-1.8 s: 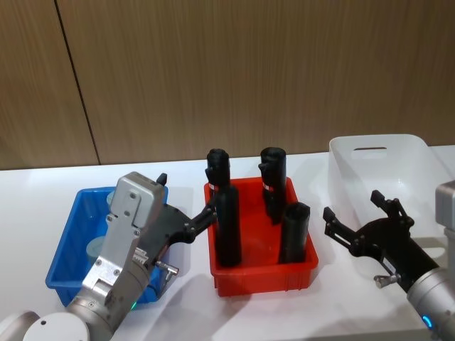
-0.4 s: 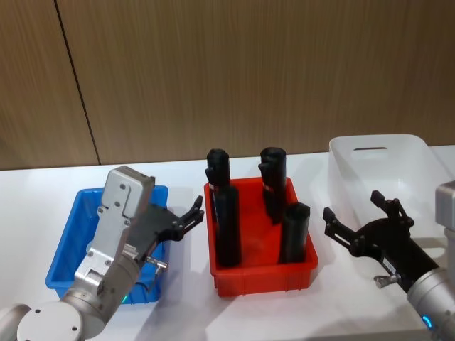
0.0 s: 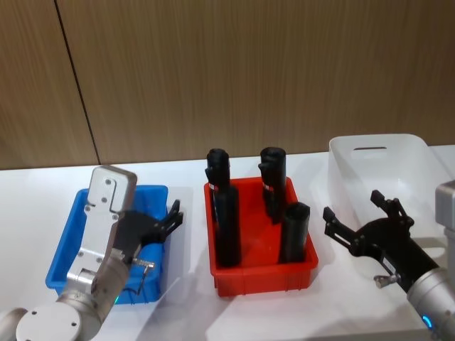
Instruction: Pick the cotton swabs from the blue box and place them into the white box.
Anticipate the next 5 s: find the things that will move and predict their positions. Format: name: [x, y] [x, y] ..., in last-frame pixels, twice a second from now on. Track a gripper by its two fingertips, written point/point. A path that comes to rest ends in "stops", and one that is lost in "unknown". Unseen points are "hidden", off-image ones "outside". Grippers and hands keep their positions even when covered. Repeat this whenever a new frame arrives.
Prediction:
cotton swab jar with blue lid: hidden hidden [105, 259] [105, 259] [105, 259] [105, 259] [105, 259] [113, 245] [126, 226] [136, 230] [149, 235]
robot's left gripper: [130, 195]/[176, 208] [98, 224]/[145, 229] [77, 245]/[125, 247] [72, 248]/[119, 249] [78, 248]/[122, 250] [83, 252]/[127, 253] [90, 257]/[119, 257] [93, 243]/[122, 244] [109, 219]/[138, 224] [117, 222]/[145, 228] [134, 227]/[160, 236]

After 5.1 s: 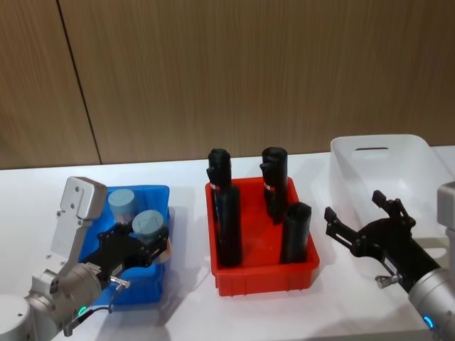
cotton swab jar with blue lid: [151, 237] [163, 234] [177, 235] [191, 236] [206, 234] [217, 229] [223, 229] [227, 231] [230, 232] stops
robot's left gripper: [136, 227]/[162, 236] [148, 224]/[173, 235] [163, 224]/[186, 236] [178, 223]/[199, 237] [193, 220]/[212, 236] [202, 214]/[220, 230] [212, 213]/[230, 231] [217, 215]/[234, 234] stops
robot's right gripper: [327, 210]/[373, 193] [327, 210]/[373, 193] [327, 210]/[373, 193] [327, 210]/[373, 193] [327, 210]/[373, 193] [327, 210]/[373, 193] [327, 210]/[373, 193] [327, 210]/[373, 193] [315, 218]/[358, 196] [287, 237]/[324, 205] [255, 257]/[285, 217]

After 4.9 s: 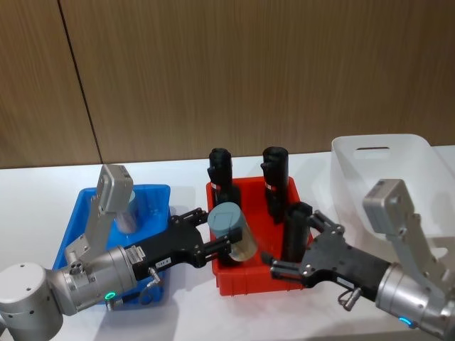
cotton swab jar with blue lid: [232, 232] [231, 232] [230, 232] [230, 232] [230, 232] [231, 232] [232, 230] [232, 228] [233, 227] [268, 223] [302, 219]
robot's right gripper: [260, 254]/[291, 215] [237, 264]/[264, 222] [224, 267]/[249, 225] [224, 263]/[249, 223] [228, 261]/[253, 222] [223, 260]/[248, 221] [219, 254]/[239, 223] [217, 249]/[233, 224] [222, 245]/[238, 220] [247, 239]/[264, 215] [283, 237]/[302, 215]

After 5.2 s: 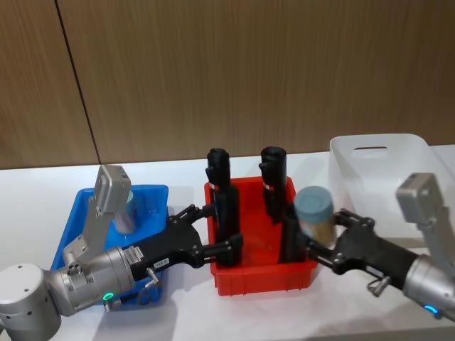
cotton swab jar with blue lid: [316, 217] [361, 193] [390, 171] [393, 200] [398, 228] [402, 234] [402, 234] hidden hidden hidden hidden
robot's left gripper: [214, 212]/[240, 240] [214, 212]/[240, 240] [214, 212]/[240, 240] [214, 212]/[240, 240] [213, 212]/[240, 240] [209, 209]/[239, 236] [200, 203]/[235, 229] [189, 196]/[228, 221] [176, 188]/[219, 211] [164, 182]/[210, 203] [164, 181]/[210, 202]
robot's right gripper: [301, 234]/[321, 212] [342, 211]/[365, 193] [373, 181]/[399, 167] [380, 175]/[406, 164] [375, 175]/[414, 159] [365, 182]/[405, 165] [348, 194]/[389, 177] [334, 204]/[377, 187] [327, 210]/[373, 193] stops

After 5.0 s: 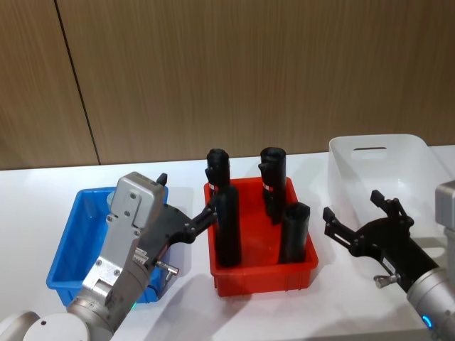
black cylindrical roll: [294, 235] [294, 235] [294, 235] [294, 235] [291, 234] [287, 231] [292, 211] [324, 160] [367, 130] [380, 141] [382, 161]
robot's right gripper: [327, 210]/[373, 193] [312, 223]/[355, 203] [290, 235]/[328, 212] [277, 234]/[313, 211] [272, 228]/[300, 210] [275, 221]/[292, 210] [278, 192]/[293, 183] [316, 133]/[331, 126] [359, 107]/[376, 100] [373, 117]/[389, 111] [375, 138]/[392, 134]

